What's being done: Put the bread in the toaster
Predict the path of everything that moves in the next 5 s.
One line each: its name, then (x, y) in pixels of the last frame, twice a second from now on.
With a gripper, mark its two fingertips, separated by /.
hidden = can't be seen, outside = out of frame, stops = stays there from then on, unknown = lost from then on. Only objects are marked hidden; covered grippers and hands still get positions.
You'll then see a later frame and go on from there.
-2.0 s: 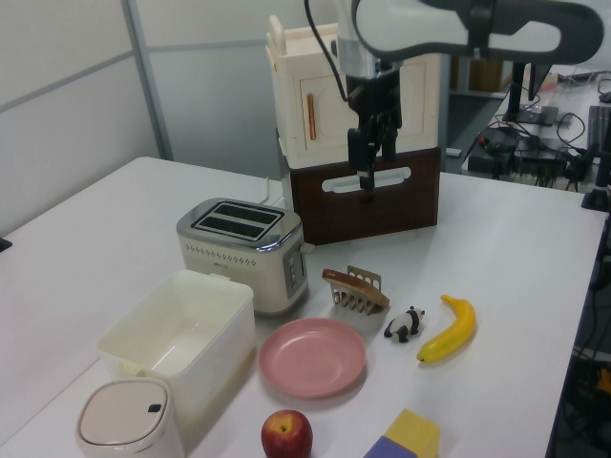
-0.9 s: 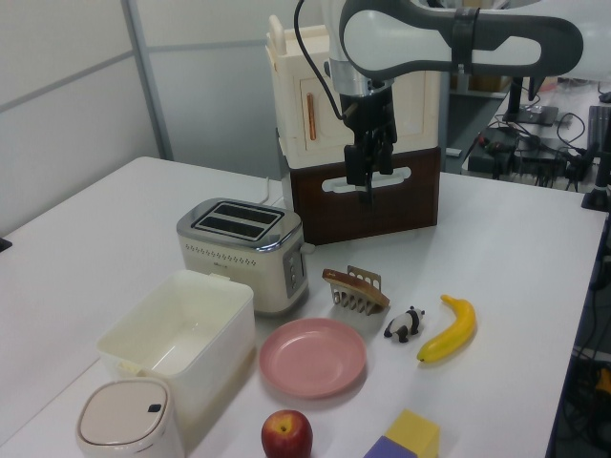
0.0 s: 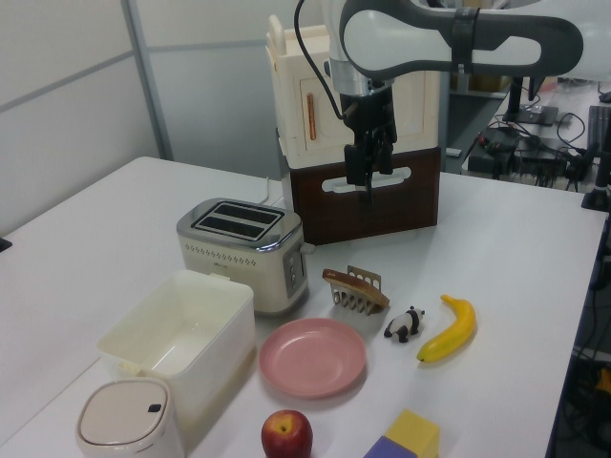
slice of bread: (356, 291) (356, 291) (356, 291) (356, 291) (356, 291) (356, 291) (356, 291) (356, 291) (358, 287) (358, 284) (353, 271)
gripper: (386, 174)/(367, 201) (386, 176)/(368, 203) (366, 184)/(347, 210) (354, 214)/(336, 242) (373, 226)/(355, 252) (365, 246)/(347, 274) (363, 253)/(346, 281) (362, 254)/(346, 283) (360, 261)/(349, 282) (355, 271)/(353, 275) (351, 260)/(350, 262)

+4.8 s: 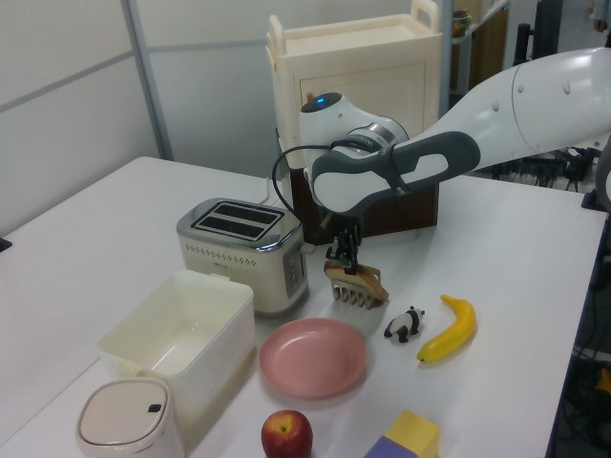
slice of bread: (356, 283) (350, 257) (336, 223) (312, 193) (288, 169) (260, 192) (241, 192) (234, 198) (230, 204) (233, 212) (232, 225)
gripper: (353, 270)/(351, 273) (351, 242)/(350, 245) (341, 208)/(339, 211) (313, 171)/(311, 173) (298, 150)/(296, 152) (271, 176)/(269, 178) (253, 178)/(251, 180) (246, 181)/(244, 184) (242, 190)/(240, 193) (245, 196)/(241, 202) (252, 187)/(238, 206)

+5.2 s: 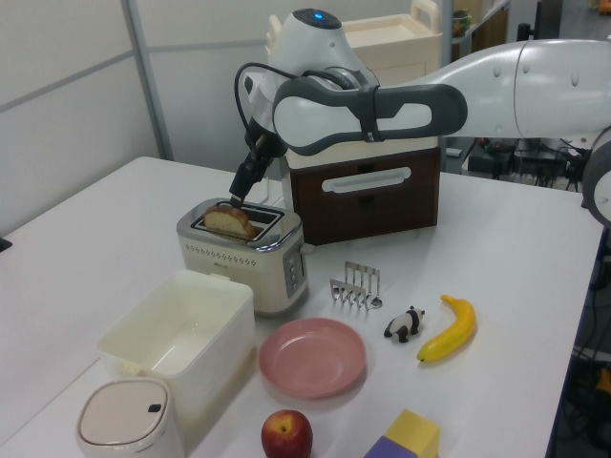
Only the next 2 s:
gripper: (255, 179)/(236, 204) (301, 150)/(282, 173) (343, 144)/(327, 171) (365, 143)/(349, 168) (353, 154)/(336, 174)

